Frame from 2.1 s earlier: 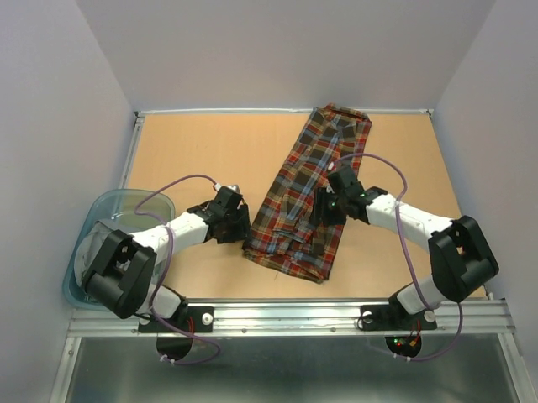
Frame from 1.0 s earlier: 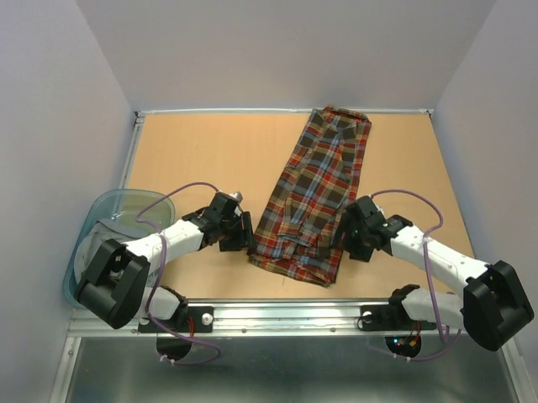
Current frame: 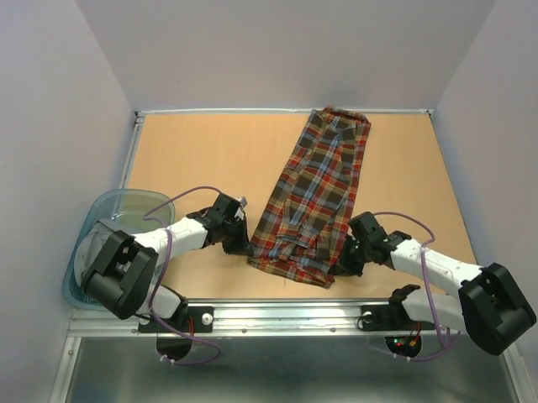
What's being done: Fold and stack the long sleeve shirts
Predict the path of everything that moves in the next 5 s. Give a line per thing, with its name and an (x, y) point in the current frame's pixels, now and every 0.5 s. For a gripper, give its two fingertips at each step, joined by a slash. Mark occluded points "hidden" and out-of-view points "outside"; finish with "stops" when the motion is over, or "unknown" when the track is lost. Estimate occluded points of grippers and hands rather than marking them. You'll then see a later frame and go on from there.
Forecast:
red plaid shirt: (312, 199) (310, 201) (312, 193) (314, 181) (317, 170) stops
robot's left gripper: (252, 253)/(252, 253) (246, 263)/(246, 263) (263, 207)/(263, 207) (277, 171)/(277, 171) (282, 172)/(282, 172) (279, 163)/(286, 161) (261, 135)/(283, 130) (231, 189)/(254, 185) (222, 193)/(246, 190) (216, 194)/(241, 189) (216, 197)/(240, 190)
robot's right gripper: (330, 272)/(330, 272) (333, 277)/(333, 277) (335, 230)/(335, 230) (351, 191)/(351, 191) (352, 191)/(352, 191) (348, 176)/(359, 182) (344, 177)/(354, 181) (332, 198)/(339, 200) (331, 176)/(338, 178) (324, 155)/(332, 156) (278, 195)/(286, 191)

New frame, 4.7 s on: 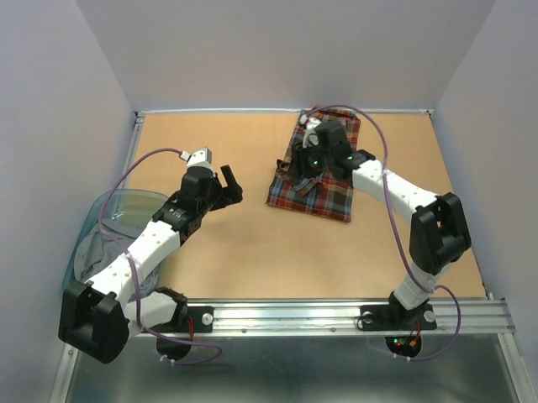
red plaid shirt: (317, 166) (317, 166) (320, 164) (321, 163) (321, 163) (323, 162) (327, 160) (326, 160) (326, 160) (326, 160) (318, 166)
robot's left gripper: (216, 195)/(240, 189) (215, 196)/(239, 190) (209, 201)/(233, 194) (210, 205)/(234, 198) (216, 206)/(240, 200) (216, 205)/(240, 199) (217, 206)/(241, 200) (216, 206)/(240, 200) (224, 204)/(247, 199) (260, 186)/(279, 181) (283, 193)/(284, 193)
robot's right gripper: (289, 173)/(298, 170) (286, 198)/(294, 193) (304, 169)/(314, 165) (317, 154)/(329, 150) (293, 176)/(305, 166) (301, 187)/(307, 182) (312, 175)/(312, 174) (317, 159)/(321, 154) (332, 141)/(341, 137) (337, 161)/(353, 164) (327, 189)/(341, 194)

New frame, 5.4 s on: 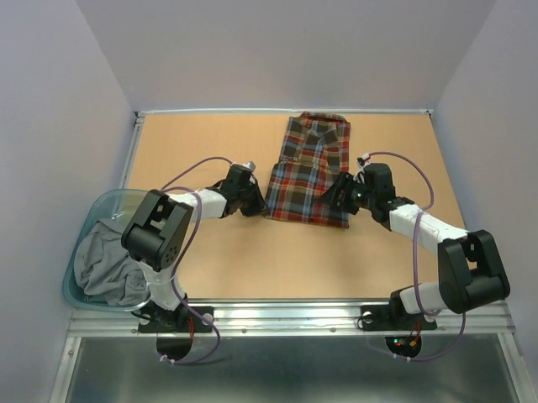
robot's left gripper: (269, 211)/(269, 211) (255, 200)/(267, 197) (285, 195)/(286, 195) (285, 206)/(286, 206) (284, 206)/(285, 205) (283, 206)/(284, 206) (282, 206)/(283, 206) (279, 201)/(287, 199) (301, 223)/(303, 222) (291, 219)/(294, 219) (276, 221)/(280, 219)
robot's right gripper: (318, 199)/(330, 204) (297, 200)/(306, 203) (291, 197)/(298, 202) (296, 207)/(301, 213) (299, 208)/(303, 213) (316, 223)/(320, 229) (333, 218)/(336, 225) (334, 192)/(340, 199) (332, 199)/(339, 206) (332, 205)/(340, 211) (335, 210)/(344, 217)

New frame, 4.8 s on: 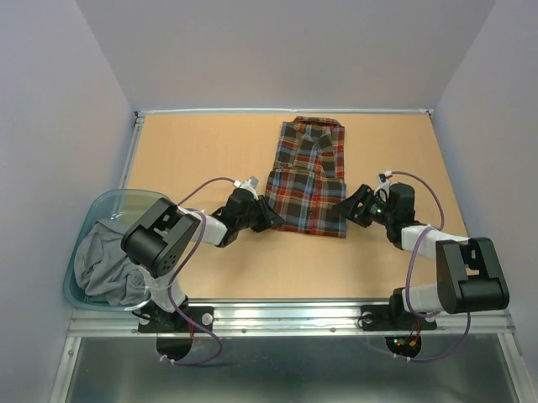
red plaid shirt: (308, 178) (306, 179) (306, 179) (302, 181) (279, 199) (276, 206) (276, 206) (268, 194) stops
robot's left gripper: (280, 221)/(282, 220) (262, 191)/(279, 188) (257, 191)/(273, 191) (269, 193)/(269, 193) (268, 235)/(275, 234) (238, 194)/(258, 189) (236, 200)/(253, 195) (233, 194)/(250, 188) (275, 205)/(282, 204) (265, 222)/(274, 219) (289, 206)/(311, 216)
robot's right gripper: (332, 206)/(340, 213) (341, 217)/(351, 225) (335, 222)/(343, 232) (334, 231)/(335, 232) (343, 197)/(343, 197) (337, 185)/(349, 191) (332, 213)/(339, 217) (329, 197)/(334, 200) (333, 198)/(343, 204) (335, 206)/(345, 213) (339, 201)/(358, 214)

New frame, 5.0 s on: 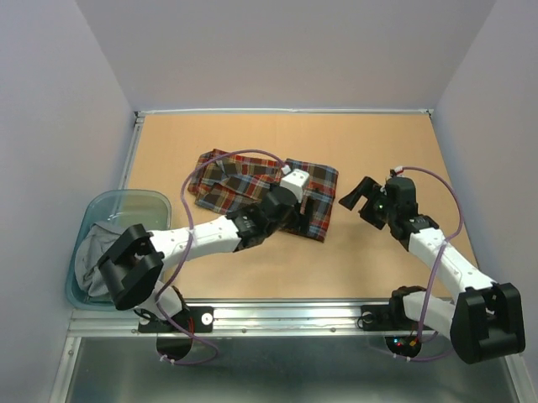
red plaid shirt: (267, 194) (267, 194) (267, 194) (266, 192) (265, 191) (264, 191) (268, 193) (306, 187) (326, 181) (325, 183) (315, 188)
robot's left gripper: (289, 206)/(311, 216) (308, 226)/(322, 242) (315, 232)/(323, 241) (315, 235)/(315, 235) (316, 230)/(316, 230) (319, 232)/(319, 232) (311, 220)/(331, 229) (249, 172)/(275, 170) (238, 206)/(258, 201) (256, 208)/(266, 204) (265, 209)/(271, 205)
robot's right gripper: (339, 201)/(358, 214) (347, 206)/(367, 222) (348, 206)/(367, 223) (341, 203)/(357, 221) (324, 195)/(334, 214) (314, 190)/(319, 202) (313, 196)/(314, 198) (346, 177)/(348, 177) (363, 157)/(364, 156) (365, 150)/(366, 149) (346, 151)/(347, 149)

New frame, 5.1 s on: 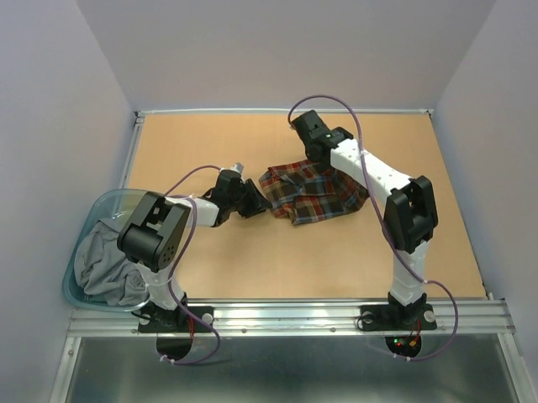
red plaid shirt: (314, 189) (308, 189) (304, 188) (308, 191) (308, 191) (308, 191) (306, 191) (304, 191) stops
robot's left gripper: (265, 209)/(271, 205) (268, 208)/(274, 204) (269, 209)/(275, 205) (269, 209)/(275, 205) (271, 209)/(274, 207) (273, 208)/(273, 208) (274, 208)/(274, 208) (274, 208)/(274, 208) (258, 200)/(272, 191) (276, 151)/(284, 147) (282, 173)/(286, 171)
robot's right gripper: (344, 151)/(346, 150) (316, 172)/(317, 170) (297, 186)/(306, 179) (283, 178)/(295, 172) (292, 192)/(301, 187) (296, 188)/(296, 188) (294, 186)/(294, 186) (288, 183)/(290, 183) (283, 178)/(298, 175) (298, 194)/(304, 196) (288, 220)/(291, 222)

